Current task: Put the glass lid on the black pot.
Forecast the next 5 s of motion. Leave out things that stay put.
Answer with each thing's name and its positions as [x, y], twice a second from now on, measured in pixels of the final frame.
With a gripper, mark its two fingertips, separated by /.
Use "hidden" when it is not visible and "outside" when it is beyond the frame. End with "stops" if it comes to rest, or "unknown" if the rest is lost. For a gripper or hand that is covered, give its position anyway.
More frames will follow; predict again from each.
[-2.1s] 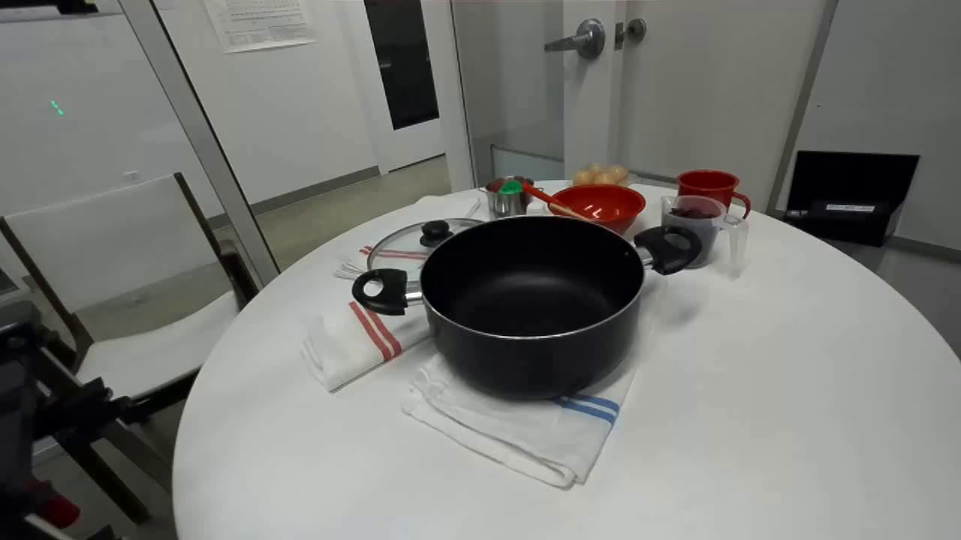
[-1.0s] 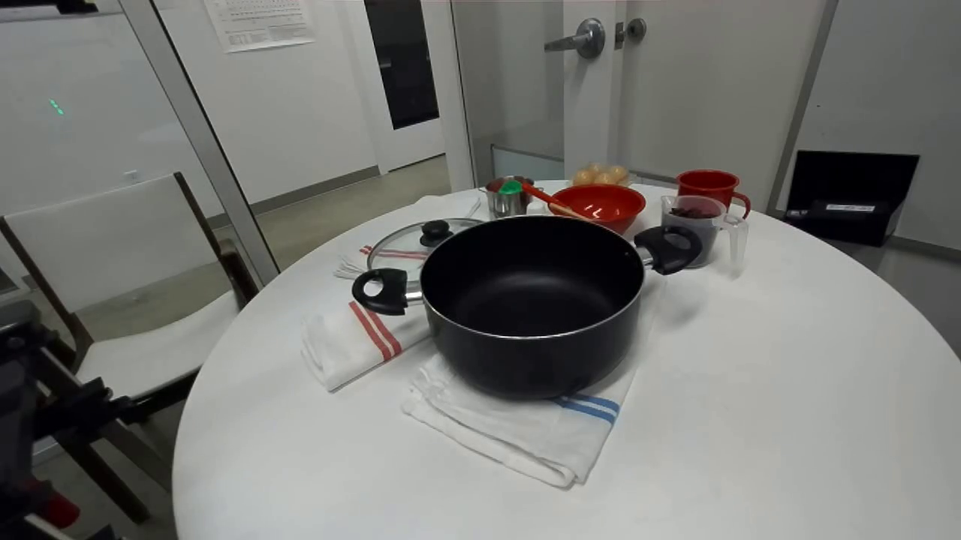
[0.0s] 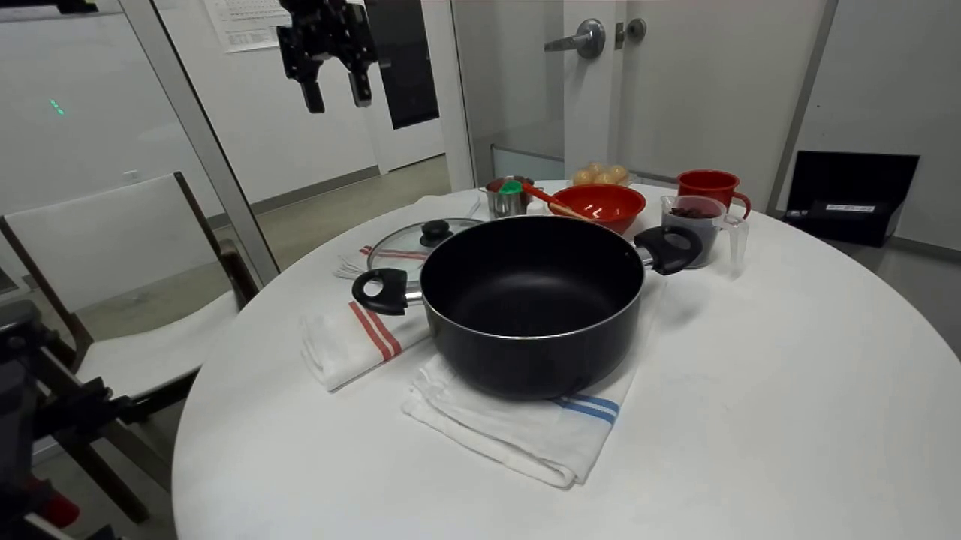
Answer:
glass lid with black knob: [435, 249] [435, 249] [435, 249] [435, 249] [435, 249] [435, 249] [434, 243] [432, 235] [430, 226] [416, 198] [393, 172]
gripper: [362, 109]/[320, 115] [395, 160]/[355, 161] [415, 202]/[375, 198] [435, 220]/[395, 212] [446, 227]/[407, 218] [453, 241]/[416, 232] [447, 239]/[427, 234] [448, 235]/[428, 230] [441, 214]/[421, 210] [426, 183]/[405, 179] [403, 153]/[385, 149]

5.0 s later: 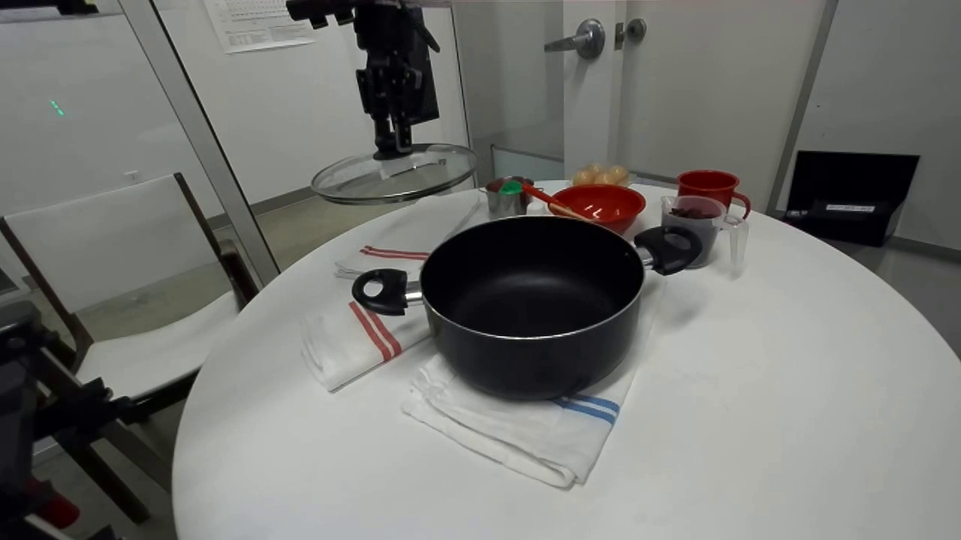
glass lid with black knob: [393, 172] [409, 181] [435, 198] [461, 215] [488, 233] [498, 248] [510, 262] [516, 267] stops
gripper: [403, 153]/[385, 149] [409, 155]/[397, 148] [434, 175]/[427, 165] [461, 190]/[460, 177] [484, 205]/[487, 191] [492, 221]/[500, 204] [501, 236]/[513, 218] [507, 241]/[520, 222] stops

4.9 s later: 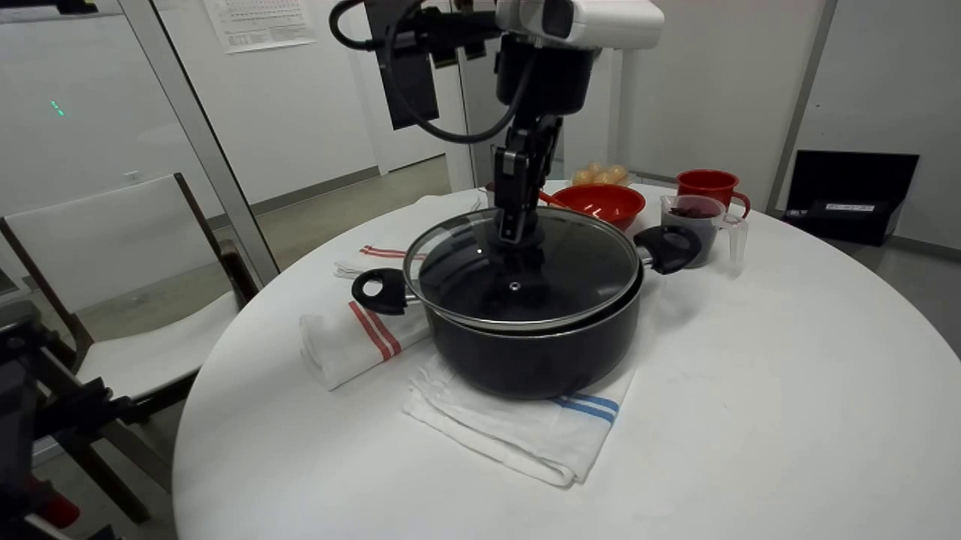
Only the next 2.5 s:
gripper: [511, 240]/[524, 221] [518, 241]/[531, 223] [521, 244]/[534, 226] [520, 244]/[538, 220] [523, 236]/[547, 202] [523, 235]/[547, 201]

